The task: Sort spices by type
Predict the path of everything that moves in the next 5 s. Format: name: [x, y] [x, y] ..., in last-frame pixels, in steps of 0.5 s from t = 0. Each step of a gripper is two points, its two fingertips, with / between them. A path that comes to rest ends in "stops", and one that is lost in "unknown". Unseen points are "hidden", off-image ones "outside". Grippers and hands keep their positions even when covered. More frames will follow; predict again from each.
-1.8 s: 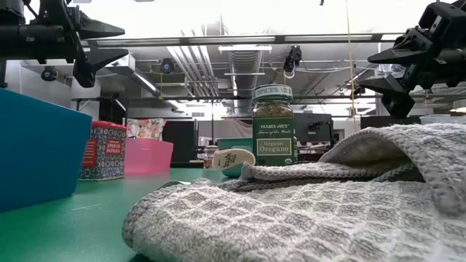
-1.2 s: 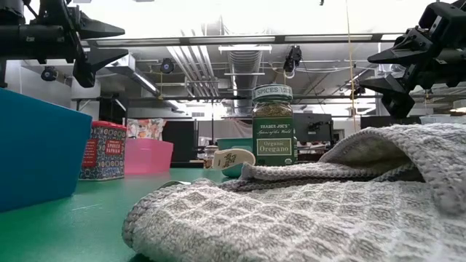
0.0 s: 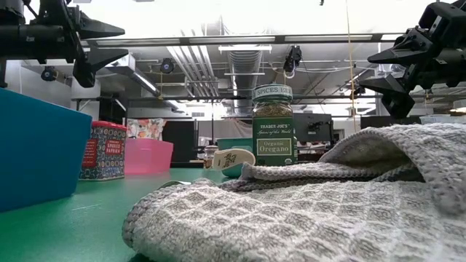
robot's left gripper: [128, 51]/[125, 33] [128, 51]/[125, 33] [128, 51]/[125, 33] [128, 52]/[125, 33] [125, 34]/[121, 13] [114, 48]/[122, 27] [86, 26]/[110, 10] [76, 68]/[109, 61] [80, 110]/[122, 106] [86, 129]/[124, 127] [84, 143]/[115, 142]
robot's right gripper: [368, 74]/[362, 94] [368, 74]/[362, 94] [368, 74]/[362, 94] [351, 22]/[348, 43] [313, 21]/[320, 34] [297, 35]/[305, 44] [302, 26]/[310, 34] [306, 21]/[314, 29] stops

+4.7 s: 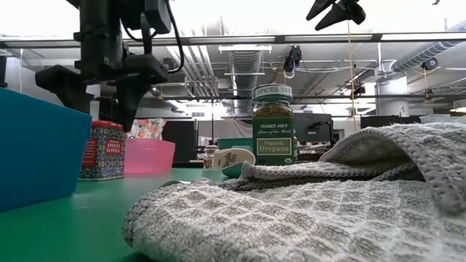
smoked paprika tin: [100, 151] [99, 147] [97, 106] [91, 55] hidden hidden hidden hidden hidden hidden hidden
robot's left gripper: [89, 136]/[127, 132] [86, 149]/[111, 147] [88, 117]/[112, 114] outside outside outside outside outside outside outside outside
robot's right gripper: [307, 21]/[314, 29] [307, 21]/[314, 30] [306, 23]/[313, 31] [300, 32]/[308, 39] [293, 41]/[301, 47] stops

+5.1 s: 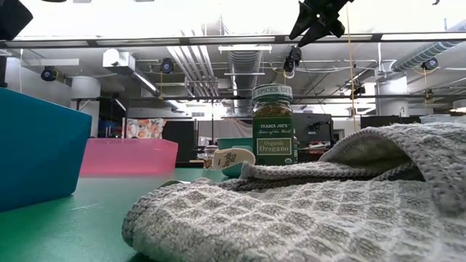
robot's left gripper: outside outside outside outside [67, 8]/[67, 8] outside outside outside outside outside outside
robot's right gripper: [291, 40]/[298, 46] [291, 40]/[298, 46] [291, 40]/[298, 46] [290, 40]/[298, 46] [289, 37]/[297, 44] [286, 17]/[292, 30] [281, 27]/[290, 38] [236, 45]/[246, 54] [214, 87]/[226, 92] [206, 120]/[224, 126] [204, 142]/[223, 145]

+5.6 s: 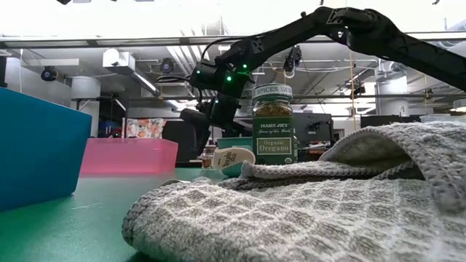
small clear spice jar: [210, 157] hidden hidden hidden [167, 163] [169, 163] [170, 162] [173, 160] [177, 157] [189, 98] hidden
robot's left gripper: outside [122, 2]/[122, 2] [124, 4]/[124, 4] [127, 5]/[127, 5] [129, 5]/[129, 5] [130, 6]/[130, 6] [130, 6]/[130, 6] [135, 10]/[135, 10] [133, 6]/[133, 6] outside outside
robot's right gripper: [201, 155]/[218, 157] [208, 156]/[217, 157] [224, 95]/[227, 97] [219, 98]/[219, 99] [183, 112]/[190, 118] [160, 142]/[187, 155] [156, 168]/[184, 176] [164, 173]/[183, 177] [171, 154]/[187, 159] [201, 27]/[207, 36] outside

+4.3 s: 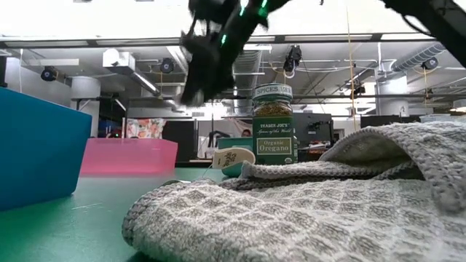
robot's right gripper: [187, 91]/[197, 98] outside outside outside outside outside outside outside outside outside outside

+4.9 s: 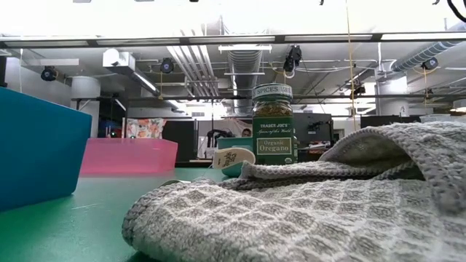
small clear spice jar: hidden [250, 1] [264, 67] [250, 132] hidden hidden hidden hidden hidden hidden hidden
robot's left gripper: outside outside outside outside outside outside outside outside [175, 2]/outside [111, 37]/[119, 9] [52, 85]/[62, 75]
robot's right gripper: outside outside [252, 61]/[259, 68] [242, 122]/[251, 126] [245, 140]/[254, 140] [248, 148]/[257, 147] [246, 145]/[257, 143] [247, 114]/[257, 117] [310, 52]/[310, 52] [333, 52]/[333, 52] [316, 48]/[316, 48]

